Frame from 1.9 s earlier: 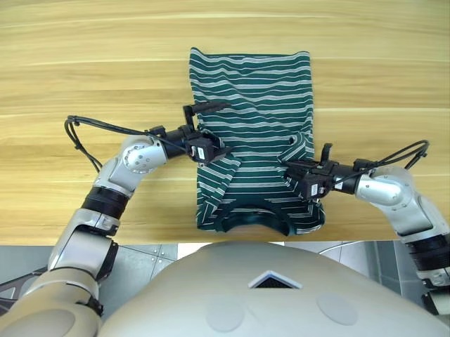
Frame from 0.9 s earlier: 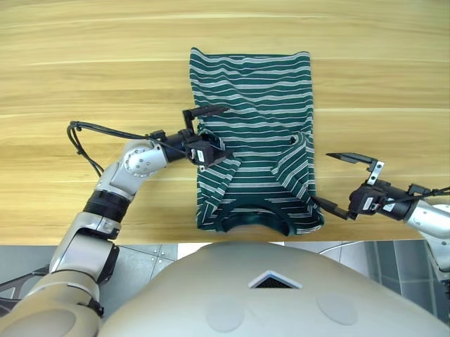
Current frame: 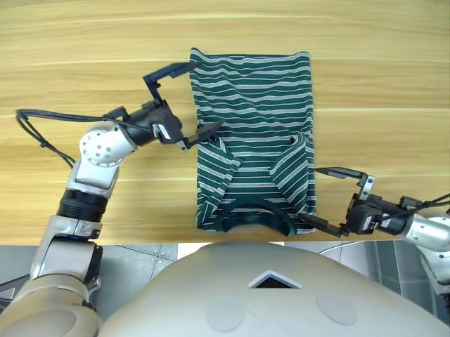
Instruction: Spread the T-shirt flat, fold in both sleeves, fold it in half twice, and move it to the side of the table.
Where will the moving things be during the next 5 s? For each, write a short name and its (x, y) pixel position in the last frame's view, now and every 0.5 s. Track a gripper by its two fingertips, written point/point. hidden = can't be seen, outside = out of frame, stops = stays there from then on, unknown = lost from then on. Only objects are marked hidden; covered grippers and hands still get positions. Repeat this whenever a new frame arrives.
green striped T-shirt: (254, 140) (254, 140) (254, 141) (254, 142) (253, 142) (253, 142) (252, 144) (249, 151) (248, 134) (246, 105) (241, 94)
left gripper: (204, 63)/(224, 121) (175, 117)/(184, 165) (193, 146)/(193, 192) (211, 175)/(202, 218) (217, 193)/(208, 226) (215, 203)/(211, 221) (212, 210)/(211, 216) (203, 203)/(202, 211) (194, 128)/(195, 135) (196, 69)/(197, 75) (194, 64)/(193, 69)
right gripper: (312, 169)/(297, 214) (361, 153)/(340, 195) (338, 171)/(326, 209) (316, 188)/(313, 223) (305, 199)/(306, 226) (303, 206)/(304, 221) (303, 211)/(303, 217) (312, 208)/(312, 214) (315, 133)/(314, 141) (299, 77)/(297, 83) (289, 67)/(287, 71)

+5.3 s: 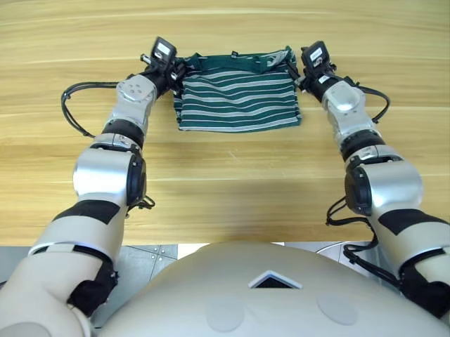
green striped T-shirt: (237, 92) (231, 88) (229, 89) (221, 94) (221, 94) (220, 95) (225, 150) stops
left gripper: (188, 66)/(187, 70) (165, 21)/(165, 43) (145, 23)/(139, 36) (156, 28)/(144, 36) (174, 26)/(158, 27) (181, 34)/(166, 34) (183, 34)/(167, 34) (184, 41)/(169, 41) (185, 46)/(171, 46) stops
right gripper: (290, 62)/(288, 66) (312, 44)/(280, 56) (313, 78)/(285, 115) (275, 104)/(257, 151) (254, 63)/(233, 115) (261, 56)/(242, 99) (243, 103)/(231, 155) (273, 85)/(252, 133) (300, 71)/(271, 114) (303, 74)/(275, 121) (297, 90)/(274, 135)

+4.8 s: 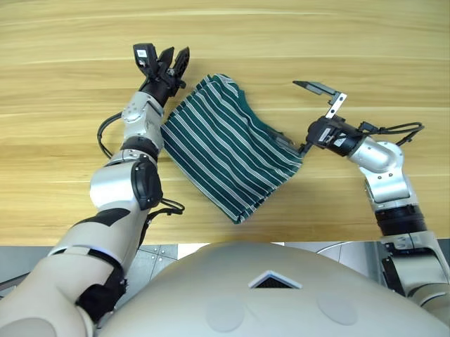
green striped T-shirt: (225, 150) (226, 150) (217, 163) (214, 168) (218, 137) (251, 122) (261, 148) (265, 167) (266, 171) (261, 159) (257, 158)
left gripper: (188, 46)/(174, 46) (188, 46)/(174, 46) (188, 46)/(173, 46) (122, 18)/(115, 20) (87, 1)/(85, 6) (118, 11)/(113, 19) (140, 19)/(131, 25) (147, 22)/(138, 28) (151, 22)/(141, 28) (152, 24)/(143, 30) (164, 42)/(160, 60)
right gripper: (292, 81)/(268, 131) (304, 102)/(283, 143) (285, 137)/(274, 182) (244, 122)/(238, 169) (230, 75)/(216, 120) (273, 70)/(250, 110) (273, 110)/(256, 151) (271, 145)/(261, 187) (333, 88)/(299, 131) (317, 77)/(291, 117) (323, 77)/(298, 120)

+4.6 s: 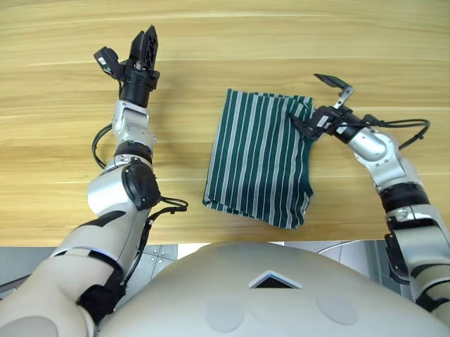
green striped T-shirt: (260, 157) (256, 158) (252, 159) (248, 160) (248, 160) (247, 161) (250, 158) (250, 158) (250, 167) (251, 170) (254, 148)
left gripper: (153, 25)/(143, 30) (167, 47)/(164, 67) (182, 69)/(185, 104) (196, 97)/(203, 143) (205, 145)/(203, 185) (214, 193)/(204, 228) (217, 190)/(210, 213) (214, 197)/(209, 212) (212, 207)/(209, 216) (211, 205)/(210, 211) (216, 155)/(215, 161)
right gripper: (314, 74)/(289, 114) (326, 78)/(300, 121) (338, 82)/(311, 128) (342, 95)/(316, 142) (312, 145)/(302, 183) (281, 196)/(288, 224) (285, 207)/(288, 217) (284, 208)/(288, 216) (291, 216)/(294, 224) (297, 212)/(300, 219) (299, 152)/(300, 159)

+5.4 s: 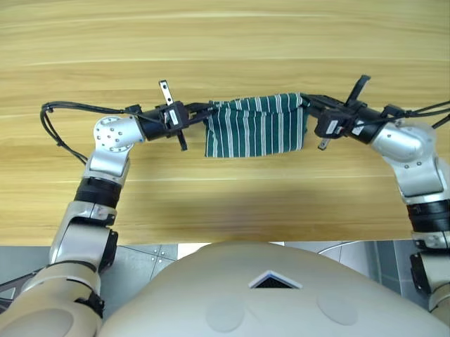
green striped T-shirt: (257, 126) (251, 112) (245, 97) (242, 88) (243, 88) (243, 88) (243, 88) (253, 93) (271, 131) (265, 135) (263, 137)
left gripper: (218, 105)/(219, 110) (210, 91)/(210, 95) (202, 77)/(201, 81) (183, 46)/(180, 49) (161, 0)/(150, 0) (189, 25)/(181, 27) (217, 55)/(214, 60) (223, 69)/(221, 72) (239, 119)/(238, 122) (233, 111)/(232, 113) (196, 95)/(195, 98)
right gripper: (300, 95)/(299, 102) (314, 74)/(302, 81) (328, 54)/(306, 61) (339, 28)/(305, 36) (326, 0)/(282, 18) (270, 33)/(247, 49) (225, 74)/(225, 78) (240, 90)/(241, 94) (257, 129)/(257, 132) (254, 132)/(255, 134) (254, 132)/(255, 135)

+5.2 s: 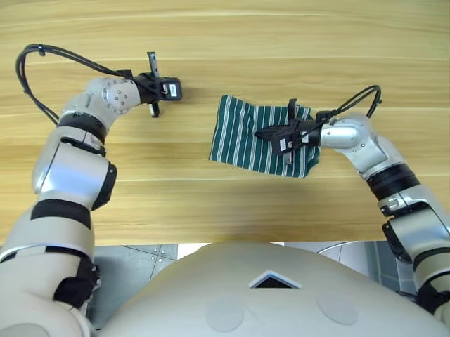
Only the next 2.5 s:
green striped T-shirt: (263, 137) (263, 137) (286, 133) (344, 122) (390, 113) (390, 113)
left gripper: (179, 88)/(178, 91) (185, 53)/(183, 54) (187, 35)/(184, 36) (182, 44)/(180, 45) (175, 41)/(172, 43) (159, 5)/(156, 7)
right gripper: (255, 133)/(255, 136) (240, 127)/(240, 130) (259, 115)/(259, 118) (328, 93)/(327, 95) (384, 74)/(381, 77) outside

